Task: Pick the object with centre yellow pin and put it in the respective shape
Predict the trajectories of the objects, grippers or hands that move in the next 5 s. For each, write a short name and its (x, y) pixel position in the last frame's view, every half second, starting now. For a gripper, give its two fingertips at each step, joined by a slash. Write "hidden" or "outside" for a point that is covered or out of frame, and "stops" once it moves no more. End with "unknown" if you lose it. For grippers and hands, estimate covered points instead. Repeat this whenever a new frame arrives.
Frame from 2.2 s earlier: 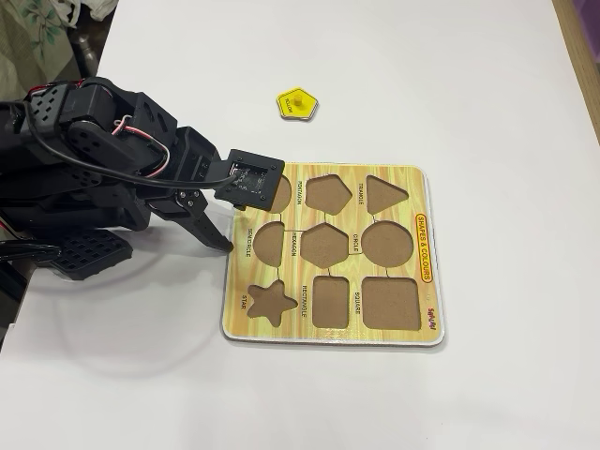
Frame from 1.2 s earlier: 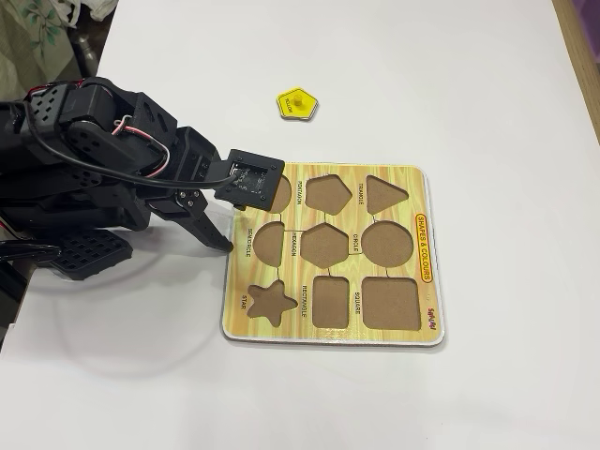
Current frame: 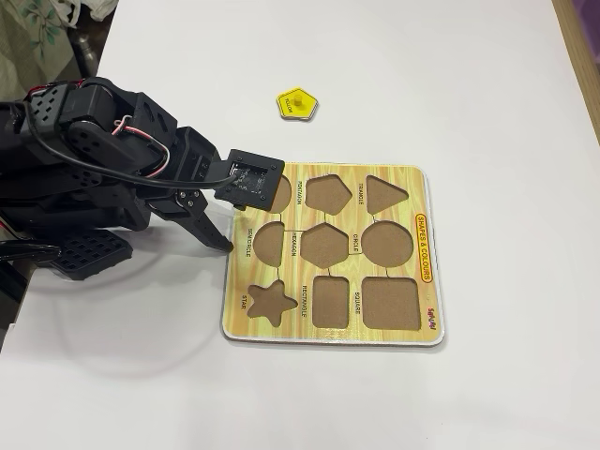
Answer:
gripper: (243, 216)/(230, 250) (243, 216)/(230, 250) (243, 216)/(230, 250) (243, 216)/(230, 250) (243, 216)/(230, 250) (241, 213)/(228, 248) (248, 185)/(233, 221) (287, 132)/(283, 167) (297, 102)/(301, 133) (291, 89)/(290, 118) (298, 82)/(298, 108)

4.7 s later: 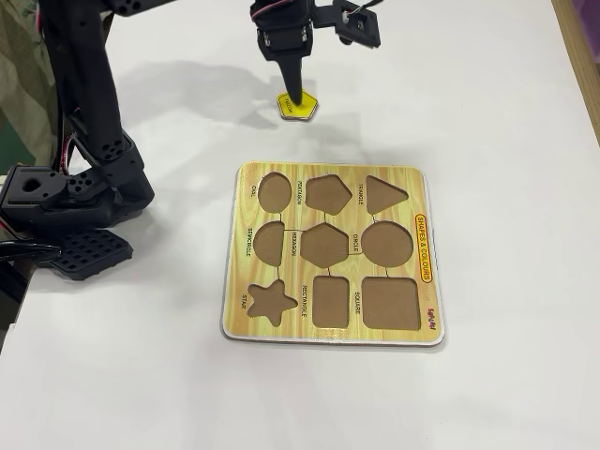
yellow pentagon puzzle piece: (297, 104) (297, 104) (297, 104) (297, 104) (297, 104) (297, 103) (296, 97) (296, 96) (303, 98) (313, 114) (313, 114)
gripper: (296, 79)/(295, 106) (296, 89)/(297, 115) (297, 95)/(297, 120) (306, 89)/(306, 115) (300, 84)/(301, 110) (293, 93)/(295, 118) (294, 93)/(294, 100) (293, 93)/(294, 98) (305, 91)/(305, 97) (314, 108)/(313, 114) (307, 98)/(306, 105)

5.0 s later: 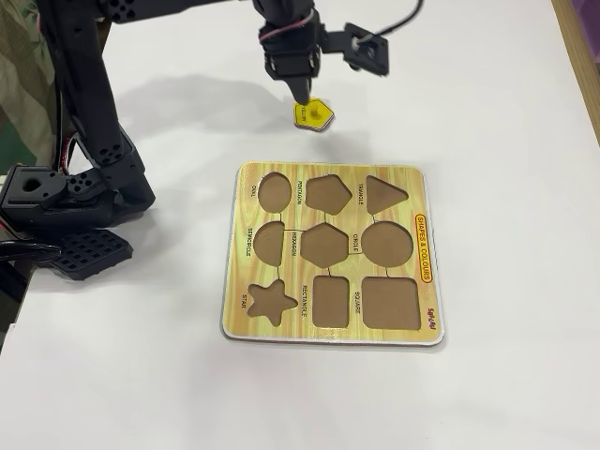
gripper: (307, 98)/(306, 105) (318, 88)/(318, 95) (326, 95)/(326, 102) (329, 98)/(329, 106) (319, 113)/(318, 120) (315, 121)/(315, 127) (313, 108)/(313, 114) (315, 102)/(315, 109) (310, 98)/(311, 105) (310, 98)/(311, 105) (308, 103)/(309, 110)

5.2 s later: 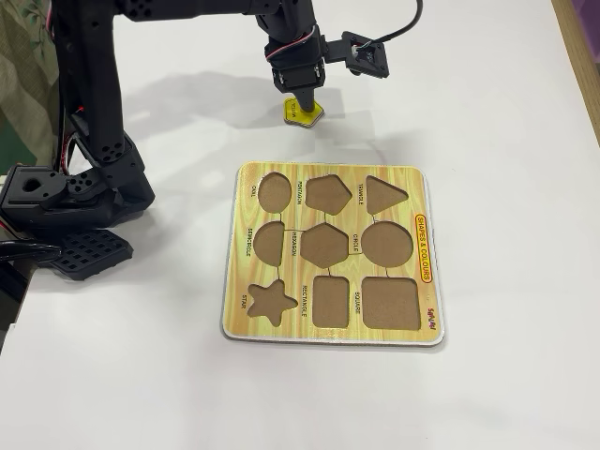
yellow pentagon puzzle piece: (303, 112) (298, 116) (297, 116) (297, 116) (297, 116) (296, 119) (297, 135) (308, 155) (312, 173) (314, 176) (316, 179)
gripper: (308, 103)/(309, 110) (301, 112)/(301, 118) (299, 114)/(299, 121) (295, 119)/(295, 125) (289, 123)/(289, 129) (289, 123)/(289, 127) (296, 137)/(296, 141) (325, 157)/(323, 161) (321, 166)/(320, 171) (315, 170)/(314, 175) (316, 174)/(315, 178)

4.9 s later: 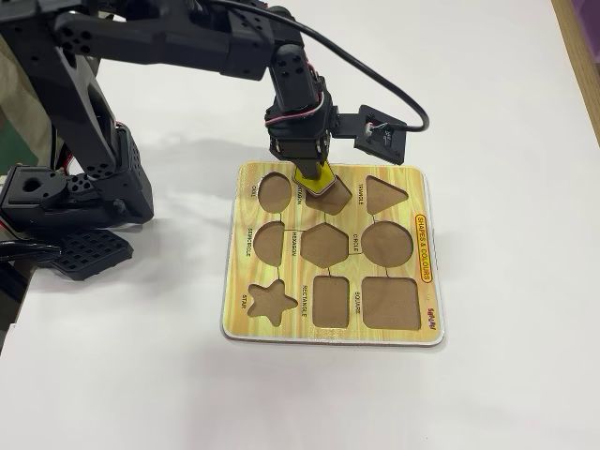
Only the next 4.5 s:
yellow pentagon puzzle piece: (314, 176) (322, 188) (329, 192) stops
gripper: (315, 170)/(314, 175) (324, 181)/(323, 186) (330, 186)/(329, 190) (325, 192)/(324, 196) (327, 190)/(324, 217) (341, 165)/(337, 196) (296, 169)/(291, 200) (269, 178)/(264, 210) (265, 197)/(258, 229) (243, 221)/(232, 251)

